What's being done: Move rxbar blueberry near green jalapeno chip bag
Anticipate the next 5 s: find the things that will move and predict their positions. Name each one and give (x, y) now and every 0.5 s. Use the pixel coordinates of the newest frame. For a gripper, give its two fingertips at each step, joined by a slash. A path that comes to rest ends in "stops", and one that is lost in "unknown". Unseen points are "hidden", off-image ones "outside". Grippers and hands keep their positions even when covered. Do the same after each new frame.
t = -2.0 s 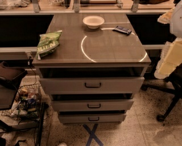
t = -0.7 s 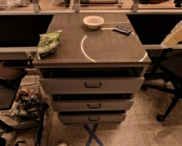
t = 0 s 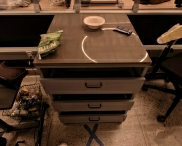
robot gripper with yellow fingers: (158, 41)/(181, 9) (156, 39)/(181, 9) (149, 33)/(174, 9) (144, 27)/(168, 8) (142, 28)/(165, 11) (139, 28)/(161, 15) (137, 27)/(158, 20) (136, 26)/(157, 22) (135, 28)/(156, 21) (134, 30)/(154, 20) (133, 32)/(152, 20)

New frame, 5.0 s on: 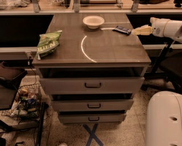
robot gripper with yellow fingers: (133, 32)/(152, 20) (129, 33)/(148, 21) (127, 34)/(145, 22) (124, 36)/(142, 24) (121, 37)/(138, 25) (120, 37)/(137, 26) (119, 38)/(136, 27) (118, 38)/(135, 27) (117, 39)/(134, 28) (117, 39)/(132, 28) (116, 37)/(127, 28)

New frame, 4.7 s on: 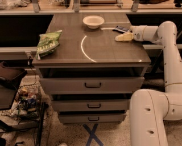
dark blue rxbar blueberry bar: (123, 30) (119, 30) (117, 30) (115, 30) (114, 31) (119, 28) (124, 26) (131, 20) (137, 11) (140, 5) (139, 2)
robot gripper with yellow fingers: (116, 39)/(131, 28) (116, 37)/(125, 29) (116, 36)/(122, 29) (116, 35)/(120, 30) (117, 34)/(118, 30) (122, 29)/(124, 26) (128, 24)/(129, 22) (135, 15)/(136, 13) (141, 7)/(142, 5) (145, 2)/(146, 1) outside

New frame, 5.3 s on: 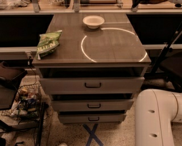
dark blue rxbar blueberry bar: (137, 1) (136, 0) (133, 0) hidden hidden hidden hidden hidden hidden (133, 0) (132, 1)

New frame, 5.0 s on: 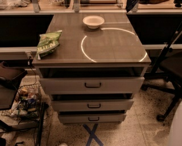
dark blue rxbar blueberry bar: (132, 1) (127, 4) (118, 8) (99, 19) (88, 26) (81, 31) (79, 33) (75, 39) (74, 42) (74, 45) (74, 47)
robot gripper with yellow fingers: outside outside outside (101, 3)/(103, 4) (89, 12)/(91, 13) (81, 18)/(83, 19) (79, 20)/(81, 21) (73, 27)/(74, 28) (70, 31)/(72, 32) (67, 34)/(71, 34) (61, 35)/(75, 34)

